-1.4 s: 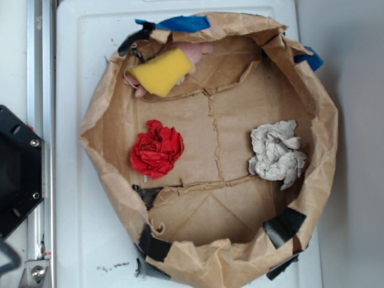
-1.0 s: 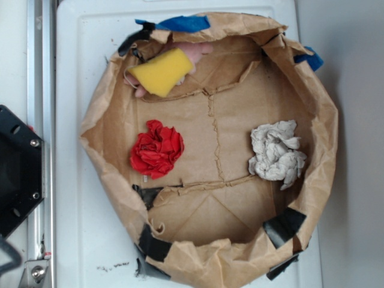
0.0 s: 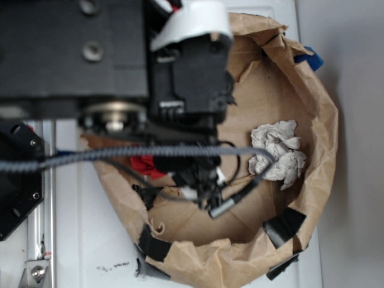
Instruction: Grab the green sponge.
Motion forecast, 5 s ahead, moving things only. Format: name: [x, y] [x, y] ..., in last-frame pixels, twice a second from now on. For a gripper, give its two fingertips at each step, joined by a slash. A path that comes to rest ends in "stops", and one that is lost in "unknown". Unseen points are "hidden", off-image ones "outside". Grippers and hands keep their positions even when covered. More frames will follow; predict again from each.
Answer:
robot's right gripper: [159, 123]/[199, 187] [153, 99]/[197, 148] [154, 93]/[195, 139] [154, 93]/[195, 139] [167, 83]/[205, 126] [178, 89]/[218, 132] [185, 93]/[225, 136] [165, 81]/[203, 125] [162, 73]/[199, 116] [160, 62]/[197, 105] [156, 56]/[193, 99]

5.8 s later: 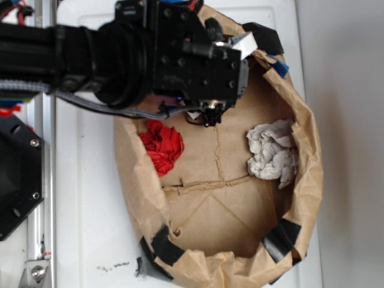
pink plush toy: [171, 72] [171, 72] [171, 72] [171, 72] hidden hidden hidden [171, 72] [171, 72] [170, 80] [168, 80]
robot's right gripper: [164, 69]/[195, 110] [167, 74]/[188, 102] [154, 68]/[183, 109] [147, 58]/[179, 101] [149, 60]/[180, 102] [152, 65]/[181, 107] [155, 71]/[175, 99] [157, 75]/[170, 93] [160, 77]/[169, 90] [160, 78]/[168, 90] [172, 90]/[183, 104]

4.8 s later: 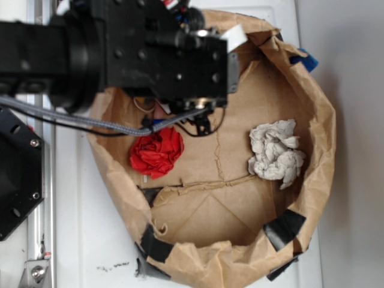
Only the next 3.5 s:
yellow and green sponge: [158, 80] [172, 85] [186, 117] [194, 146] [195, 146] [196, 145] [197, 143] [199, 142]
pink plush toy: [169, 84] [167, 75] hidden hidden hidden hidden hidden hidden
robot's right gripper: [162, 87]/[172, 100] [180, 92]/[192, 107] [192, 126]/[200, 144] [202, 154]/[203, 175] [202, 152]/[204, 173] [205, 151]/[207, 172] [207, 149]/[209, 170] [207, 148]/[210, 169]

